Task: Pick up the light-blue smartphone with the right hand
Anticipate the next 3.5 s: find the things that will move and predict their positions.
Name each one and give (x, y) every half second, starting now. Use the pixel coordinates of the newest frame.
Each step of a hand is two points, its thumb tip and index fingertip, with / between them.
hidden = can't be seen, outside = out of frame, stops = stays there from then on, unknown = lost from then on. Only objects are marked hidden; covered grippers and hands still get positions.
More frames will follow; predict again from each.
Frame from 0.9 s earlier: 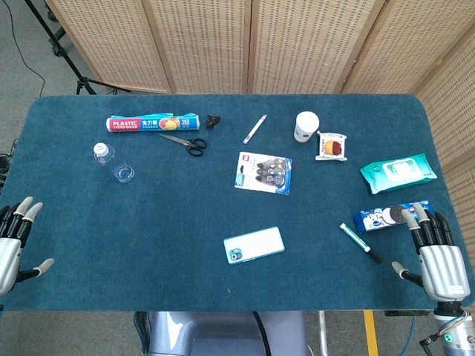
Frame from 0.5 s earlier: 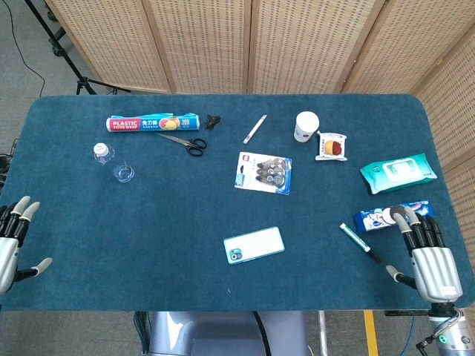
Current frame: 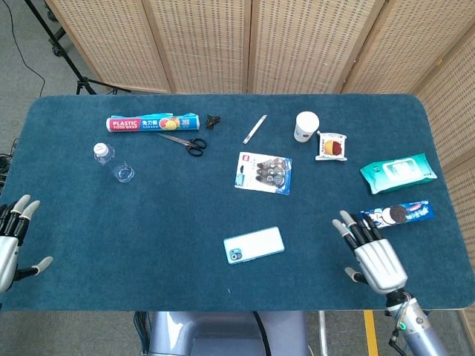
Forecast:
light-blue smartphone: (254, 245) (254, 245) (254, 245) (254, 245) (254, 245) (253, 245) (250, 248) (245, 238)
right robot hand: (347, 269)/(333, 221) (284, 262)/(263, 227) (277, 261)/(257, 228) (272, 260)/(252, 228) (267, 258)/(248, 225) (265, 257)/(245, 224) (260, 260)/(245, 235) (254, 245)/(243, 225)

